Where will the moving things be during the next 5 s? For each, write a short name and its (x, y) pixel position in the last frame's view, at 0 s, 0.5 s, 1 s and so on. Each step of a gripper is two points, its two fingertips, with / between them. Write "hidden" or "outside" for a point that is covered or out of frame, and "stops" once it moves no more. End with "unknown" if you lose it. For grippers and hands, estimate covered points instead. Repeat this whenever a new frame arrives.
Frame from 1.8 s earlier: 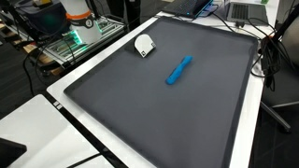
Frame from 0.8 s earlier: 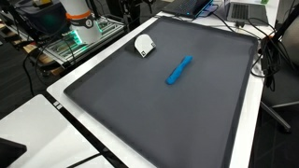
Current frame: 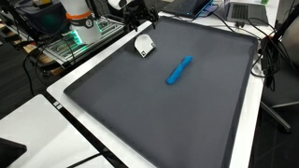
white dough scraper: (144, 45) (144, 45) (144, 45) (145, 47) (145, 47) (147, 44) (151, 33) (159, 17) (167, 10) (172, 11) (176, 12)
gripper: (137, 31)/(154, 28) (137, 36)/(152, 35) (138, 41)/(152, 41) (143, 43)/(148, 44) (146, 43)/(148, 43) (148, 40)/(150, 40) (151, 33)/(152, 32) (157, 16)/(158, 16) (163, 10)/(165, 9) (167, 12)/(168, 12) (171, 11)/(172, 10)

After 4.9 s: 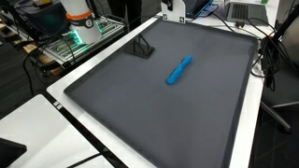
white dough scraper: (174, 10) (181, 19) (185, 30) (188, 38) (190, 43) (191, 47) (193, 50) (193, 51) (191, 52) (190, 53) (187, 52)
gripper: (169, 11)/(171, 11) (177, 16)/(177, 15) (181, 31)/(182, 30) (184, 39)/(185, 38) (187, 44)/(187, 44) (188, 48)/(189, 47) (189, 50)/(190, 49) (189, 51)/(189, 51) (188, 52)/(189, 52) stops

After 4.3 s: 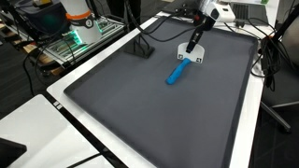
white dough scraper: (191, 53) (188, 53) (185, 52) (183, 52) (180, 51) (180, 51) (180, 51) (180, 52) (181, 43) (182, 40) (183, 43)
gripper: (187, 53)/(188, 52) (187, 54)/(187, 53) (184, 53)/(184, 53) (178, 53)/(179, 52) (173, 51)/(173, 50) (175, 49)/(176, 47) (177, 53)/(178, 49) (178, 53)/(178, 53) (179, 45)/(179, 45) (181, 40)/(181, 39) (181, 44)/(182, 44)

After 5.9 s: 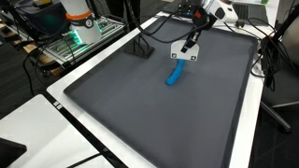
white dough scraper: (185, 51) (185, 53) (186, 54) (185, 55) (183, 56) (181, 56) (177, 55) (174, 53) (171, 51) (173, 47) (173, 48)
gripper: (183, 52)/(183, 52) (183, 54)/(183, 53) (184, 55)/(184, 55) (183, 56)/(183, 56) (182, 57)/(182, 57) (179, 57)/(179, 57) (176, 57)/(176, 56) (170, 55)/(170, 54) (170, 52)/(170, 52) (171, 48)/(171, 48) (172, 49)/(172, 48)

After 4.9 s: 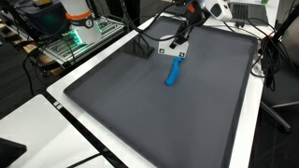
white dough scraper: (173, 47) (175, 51) (176, 55) (178, 58) (178, 59) (178, 61) (177, 61) (174, 61) (171, 60) (167, 59) (166, 57)
gripper: (171, 48)/(171, 48) (174, 52)/(175, 51) (175, 56)/(175, 56) (176, 59)/(176, 58) (177, 61)/(177, 60) (176, 62)/(176, 61) (175, 62)/(175, 62) (173, 62)/(173, 62) (169, 61)/(169, 61) (166, 60)/(166, 60) (164, 59)/(164, 59)

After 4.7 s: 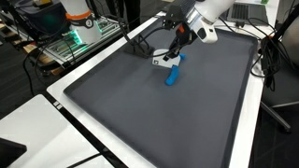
white dough scraper: (166, 59) (166, 56) (168, 53) (171, 56) (173, 58) (175, 63) (175, 65) (174, 66) stops
gripper: (165, 60)/(165, 60) (164, 58)/(165, 57) (166, 54)/(166, 53) (167, 55)/(168, 55) (171, 60)/(171, 59) (173, 65)/(173, 64) (173, 66)/(173, 66) (172, 67)/(172, 67) stops

